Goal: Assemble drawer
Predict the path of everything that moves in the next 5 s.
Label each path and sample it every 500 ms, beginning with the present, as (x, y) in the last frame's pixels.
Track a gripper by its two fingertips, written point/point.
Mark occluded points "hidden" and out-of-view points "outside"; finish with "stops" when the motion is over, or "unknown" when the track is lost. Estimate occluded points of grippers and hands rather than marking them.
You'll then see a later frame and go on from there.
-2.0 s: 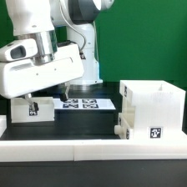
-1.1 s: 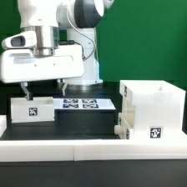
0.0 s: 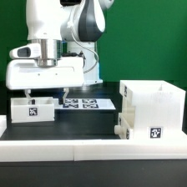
white drawer tray with knob: (33, 110) (33, 110) (32, 110) (37, 110) (50, 108) (54, 106) (59, 105) (68, 106) (74, 107) (80, 107) (86, 107)
gripper: (34, 105)/(58, 104) (36, 111)/(59, 110) (41, 111)/(56, 110) (51, 111)/(53, 111) (65, 109)/(67, 109) (69, 103)/(70, 102) (69, 104)/(70, 104) (69, 105)/(70, 105) (70, 105)/(70, 104) (73, 105)/(73, 104) (77, 104)/(77, 104)

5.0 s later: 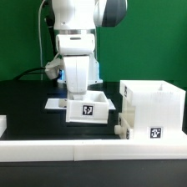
white drawer tray with knob: (86, 107) (95, 105) (97, 106) (99, 108) (103, 111) (104, 111) (106, 111) (108, 112) (110, 112) (115, 111) (119, 111)
gripper: (77, 104)/(77, 104) (84, 103)/(84, 102) (86, 104)/(85, 103) (88, 105)/(87, 104) (89, 108)/(89, 107) (89, 108)/(89, 107) (93, 108)/(93, 107) (95, 108)/(94, 108) (96, 109)/(96, 108) (100, 108)/(100, 108) (104, 109)/(104, 108)

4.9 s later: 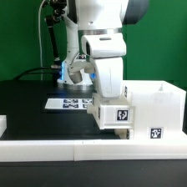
white drawer tray with knob: (119, 111) (119, 112) (119, 112) (119, 112) (119, 112) (119, 112) (119, 112) (124, 111) (129, 111) (133, 111) (134, 111)
gripper: (104, 109)/(104, 108) (105, 110)/(103, 107) (106, 110)/(101, 101) (108, 88)/(103, 81) (92, 99)/(86, 91) (88, 103)/(82, 94) (85, 116)/(80, 105) (101, 116)/(95, 105) (108, 117)/(102, 105) (109, 117)/(103, 105) (110, 117)/(99, 108)

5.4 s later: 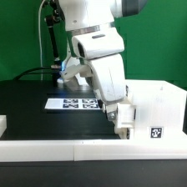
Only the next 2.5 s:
white drawer tray with knob: (134, 110) (133, 111) (133, 111) (135, 111) (140, 111) (146, 111)
gripper: (112, 118)/(103, 108) (110, 119)/(104, 109) (110, 119)/(103, 109) (111, 113)/(104, 104) (121, 115)/(113, 106) (120, 118)/(113, 109)

